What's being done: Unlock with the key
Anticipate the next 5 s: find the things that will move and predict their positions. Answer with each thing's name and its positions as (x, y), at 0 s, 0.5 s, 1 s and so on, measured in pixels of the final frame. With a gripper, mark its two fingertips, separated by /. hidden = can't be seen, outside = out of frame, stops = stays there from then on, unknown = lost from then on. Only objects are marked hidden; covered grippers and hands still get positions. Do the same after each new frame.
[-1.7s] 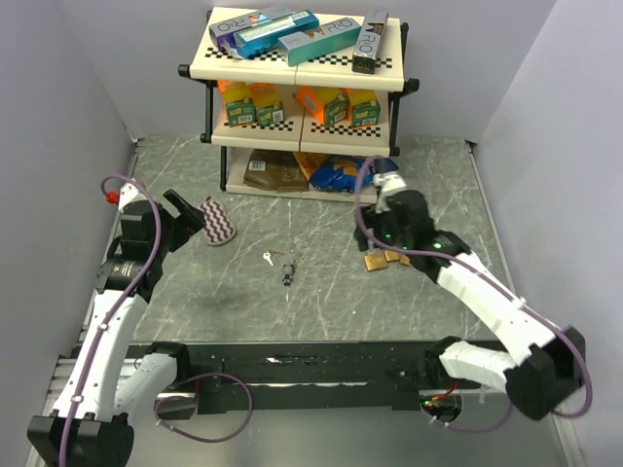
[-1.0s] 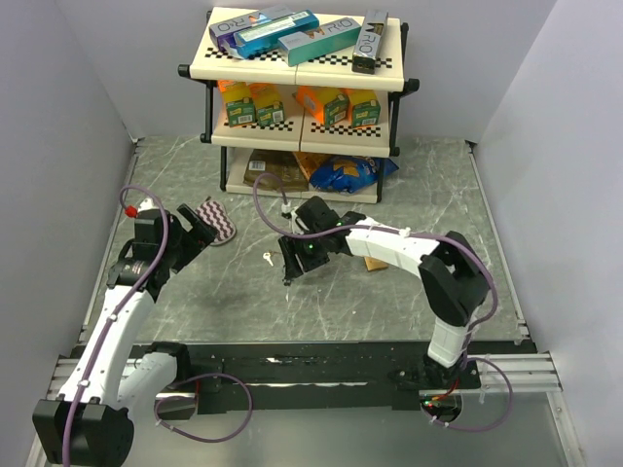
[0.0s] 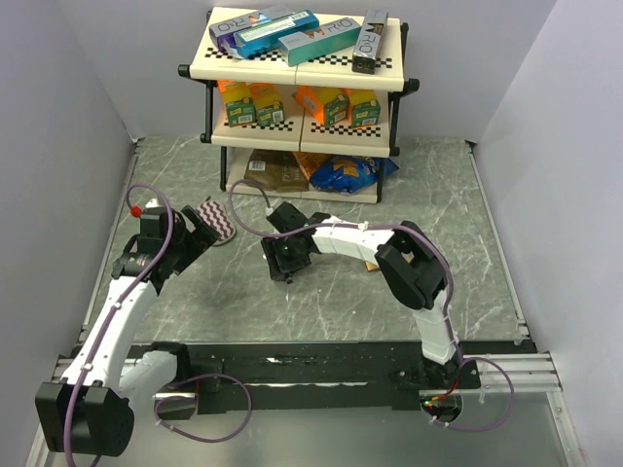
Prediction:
key with panda keychain: (289, 271) (297, 268) (306, 265) (312, 261) (312, 251) (312, 240) (312, 232) (312, 225) (310, 215) stops
robot's left gripper: (194, 256)/(218, 234) (192, 255)/(216, 233) (199, 250)/(221, 229) (238, 251)/(256, 231) (266, 231)/(276, 216) (283, 243)/(290, 217) (299, 240)/(303, 217) (294, 223)/(300, 213) (297, 225)/(304, 229) (308, 224)/(311, 229) (309, 226)/(310, 227)
robot's right gripper: (273, 278)/(291, 272) (278, 269)/(289, 264) (295, 268)/(295, 268) (304, 256)/(304, 256) (300, 237)/(300, 237) (301, 228)/(301, 228) (305, 221)/(305, 221) (306, 209)/(306, 209) (303, 200)/(303, 200) stops

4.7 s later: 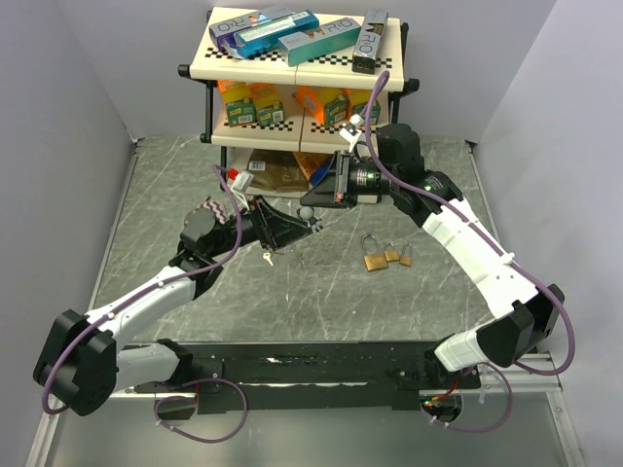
key with panda keychain: (310, 215) (313, 217) (316, 243) (313, 279) (309, 279) (305, 280) (305, 286) hidden hidden hidden (299, 244)
robot's left gripper: (308, 224)/(312, 229) (307, 228)/(307, 228) (303, 252)/(303, 252) (304, 279)/(304, 279) (305, 281)/(305, 281) (305, 280)/(305, 280) (304, 282)/(304, 282) (305, 282)/(305, 282) (305, 282)/(305, 282) (303, 270)/(308, 276) (291, 232)/(299, 236)
robot's right gripper: (302, 202)/(302, 202) (301, 202)/(301, 202) (306, 212)/(319, 210) (297, 253)/(301, 247) (297, 267)/(298, 263) (296, 271)/(297, 267) (300, 267)/(302, 261) (300, 270)/(301, 266) (300, 271)/(300, 271) (302, 258)/(302, 258) (299, 233)/(299, 233)

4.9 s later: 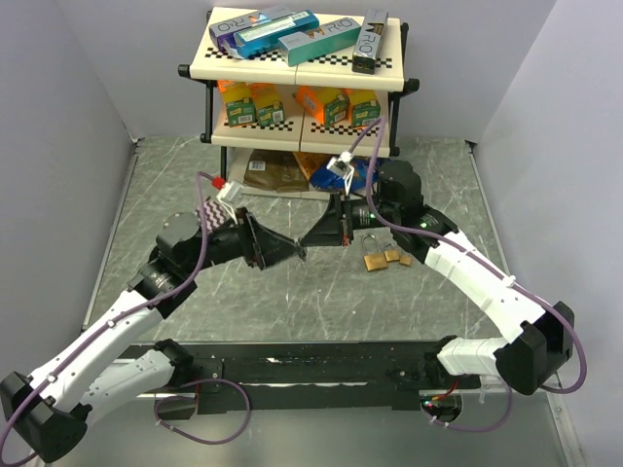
key with panda keychain: (301, 250) (292, 224) (293, 227) (297, 232) (317, 270) (318, 284) (317, 281) (299, 265) (297, 250) (295, 236) (302, 240)
robot's left gripper: (293, 241)/(301, 247) (288, 222)/(291, 223) (289, 221)/(291, 221) (290, 225)/(290, 225) (298, 259)/(298, 259) (298, 270)/(298, 270) (299, 269)/(299, 269) (292, 228)/(303, 239) (294, 205)/(298, 209) (295, 205)/(296, 205) (303, 213)/(303, 213)
robot's right gripper: (301, 241)/(301, 241) (296, 216)/(296, 216) (296, 215)/(296, 215) (296, 222)/(297, 221) (312, 239)/(317, 231) (306, 265)/(307, 259) (305, 270)/(305, 269) (303, 252)/(303, 252) (297, 217)/(297, 217) (297, 216)/(297, 216) (307, 220)/(311, 215)

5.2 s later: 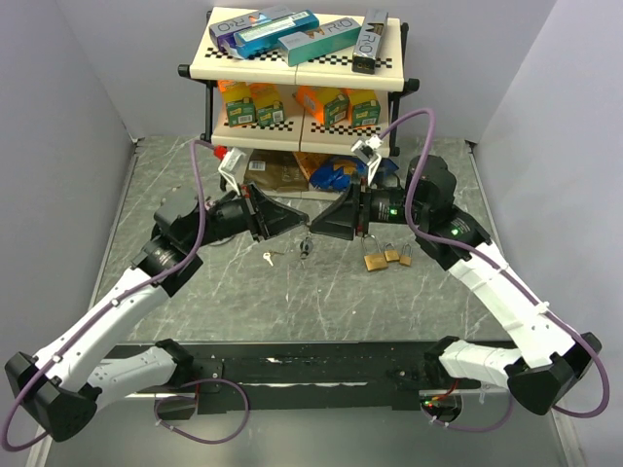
key with panda keychain: (306, 243) (309, 251) (312, 252) (311, 252) (316, 246) (368, 226) (402, 224) (407, 226) (403, 228) (397, 229) (392, 231)
robot's left gripper: (307, 216)/(307, 216) (311, 228)/(311, 228) (313, 228)/(313, 228) (314, 227)/(314, 227) (313, 220)/(320, 228) (341, 197)/(358, 194) (380, 232)/(398, 231) (400, 250)/(415, 253) (401, 250)/(414, 256) (400, 254)/(412, 261) (401, 258)/(410, 264)
robot's right gripper: (309, 226)/(312, 221) (312, 238)/(313, 235) (312, 238)/(313, 236) (312, 239)/(312, 239) (314, 234)/(314, 234) (376, 209)/(376, 209) (411, 210)/(411, 210) (410, 213)/(410, 213) (404, 215)/(404, 215) (399, 215)/(399, 215) (398, 218)/(398, 218)

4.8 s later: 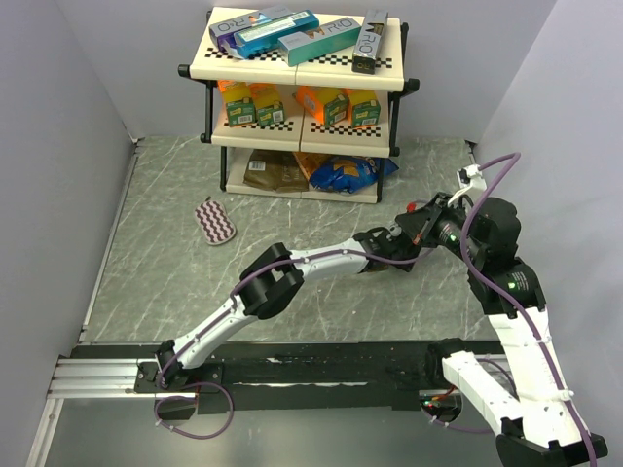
key with panda keychain: (394, 230) (390, 232) (386, 233) (386, 233) (382, 226) (384, 229) (385, 233) stops
small brass padlock: hidden hidden hidden (344, 296) (315, 285) (313, 284) hidden hidden hidden (340, 258) (340, 258)
robot's left gripper: (401, 257)/(412, 263) (401, 262)/(410, 268) (372, 292)/(379, 299) (335, 294)/(342, 298) (304, 280)/(308, 281) (284, 283)/(304, 284) (293, 287)/(315, 290) (297, 288)/(319, 292) (307, 272)/(328, 275) (318, 255)/(340, 257) (329, 244)/(351, 246)

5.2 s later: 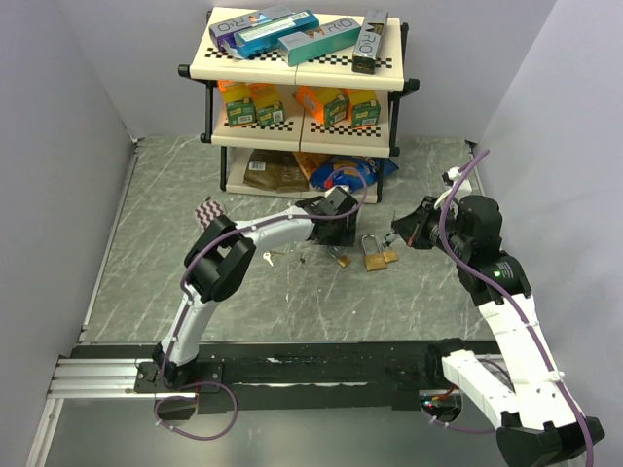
key with panda keychain: (390, 234) (389, 236) (391, 239) (390, 240) (390, 240) (380, 246) (352, 259) (332, 262) (329, 255) stops
small brass padlock: (340, 258) (341, 258) (343, 256) hidden hidden hidden hidden (327, 232) stops
robot's left gripper: (327, 243)/(350, 245) (329, 261)/(351, 260) (338, 248)/(360, 250) (333, 259)/(350, 265) (335, 259)/(348, 264) (332, 260)/(339, 261) (326, 227)/(333, 224) (323, 233)/(329, 229) stops
robot's right gripper: (393, 223)/(393, 223) (392, 228)/(392, 228) (393, 230)/(393, 230) (394, 230)/(394, 230) (394, 230)/(394, 230) (390, 235)/(390, 235) (350, 252)/(350, 252) (334, 252)/(334, 252) (329, 244)/(329, 244) stops

